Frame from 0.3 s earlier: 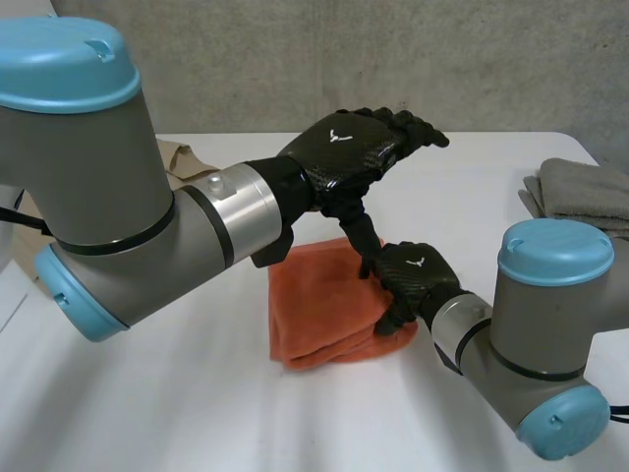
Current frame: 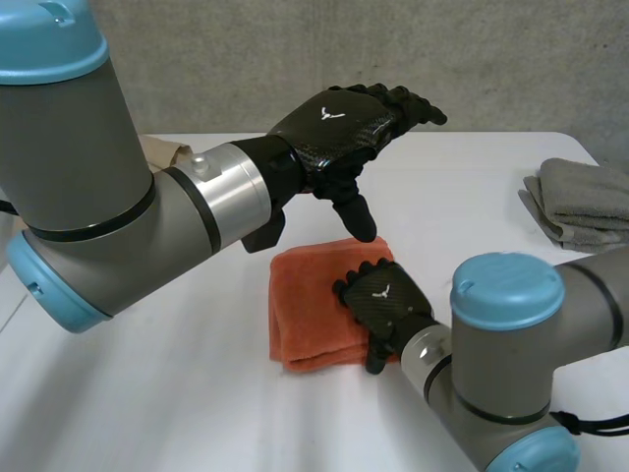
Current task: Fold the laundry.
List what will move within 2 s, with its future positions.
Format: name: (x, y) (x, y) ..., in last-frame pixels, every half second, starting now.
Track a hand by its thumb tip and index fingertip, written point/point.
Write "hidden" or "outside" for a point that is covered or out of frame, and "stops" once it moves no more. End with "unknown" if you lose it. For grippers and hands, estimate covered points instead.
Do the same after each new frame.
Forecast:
orange towel: (337, 303) (336, 299) (428, 254) (519, 209) (574, 182)
left robot hand: (367, 238)/(444, 121) (355, 242)/(428, 127) (353, 233)/(423, 116) (351, 224)/(418, 105) (350, 218)/(416, 98)
right robot hand: (374, 371)/(340, 297) (371, 354)/(341, 285) (459, 299)/(442, 241) (547, 244)/(542, 197) (599, 211)/(602, 171)

